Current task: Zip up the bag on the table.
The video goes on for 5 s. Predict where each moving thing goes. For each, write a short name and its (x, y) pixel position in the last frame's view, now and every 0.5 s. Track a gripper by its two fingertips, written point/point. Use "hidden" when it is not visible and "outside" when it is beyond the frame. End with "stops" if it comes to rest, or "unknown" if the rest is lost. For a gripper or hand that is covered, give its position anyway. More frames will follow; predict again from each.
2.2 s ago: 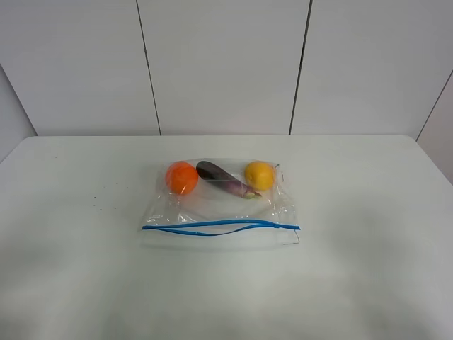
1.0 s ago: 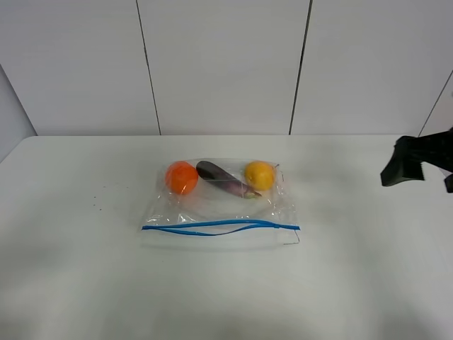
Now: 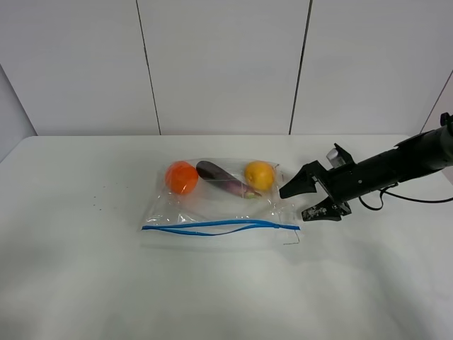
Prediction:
clear bag of produce with blue zipper: (221, 199) (220, 199) (220, 197) (217, 191) (215, 180) (216, 176) stops
right gripper: (280, 196)/(303, 219) (276, 205)/(290, 220) (275, 211)/(281, 219) (275, 207)/(277, 212) (274, 191)/(275, 196) (273, 186)/(275, 191) stops

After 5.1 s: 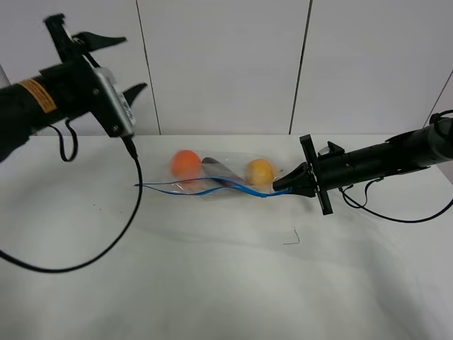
left gripper: (126, 39)/(147, 84) (209, 111)/(220, 153) (260, 157)/(266, 196) (265, 164)/(271, 200) (269, 171)/(276, 204) (267, 177)/(273, 204) (263, 181)/(268, 203) (266, 183)/(270, 200) (268, 188)/(270, 196) (259, 188)/(261, 195) (250, 188)/(252, 194)

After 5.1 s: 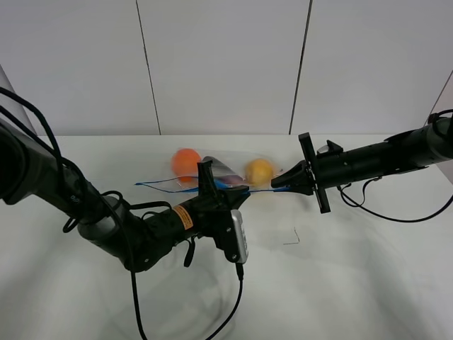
clear bag of produce with blue zipper: (216, 173) (219, 170) (222, 167) (223, 166) (222, 168) (222, 168) stops
left gripper: (248, 188)/(250, 193) (222, 186)/(223, 191) (195, 183)/(197, 188) (152, 173)/(155, 177) (144, 171)/(149, 178) (136, 165)/(142, 175) (127, 160)/(136, 172) (119, 154)/(129, 169) (89, 190)/(114, 193) (56, 203)/(91, 200) (12, 216)/(48, 216)

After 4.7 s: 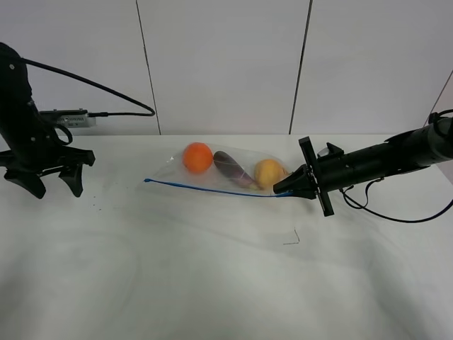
clear bag of produce with blue zipper: (220, 171) (220, 171) (220, 171) (220, 171) (220, 172) (220, 172) (221, 174) (222, 183) (224, 189) stops
left gripper: (40, 198)/(78, 196) (0, 224)/(35, 224) outside outside outside outside outside outside outside outside outside
right gripper: (273, 188)/(275, 193) (274, 188)/(275, 193) (274, 188)/(275, 193) (274, 188)/(275, 194) (274, 189)/(276, 194) (274, 190)/(276, 195) (275, 192)/(277, 197) (276, 187)/(291, 207) (306, 175)/(343, 190) (337, 183)/(384, 185) (368, 221)/(425, 220)

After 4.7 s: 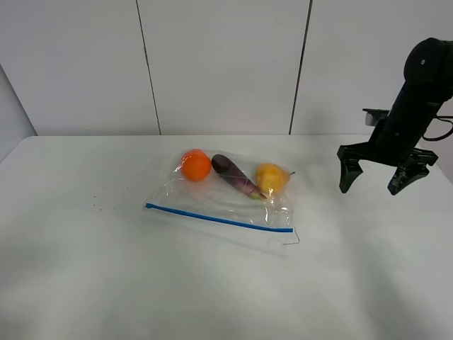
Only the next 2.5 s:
right gripper: (343, 192)/(392, 194) (387, 243)/(450, 240) (435, 268)/(452, 268) outside outside outside

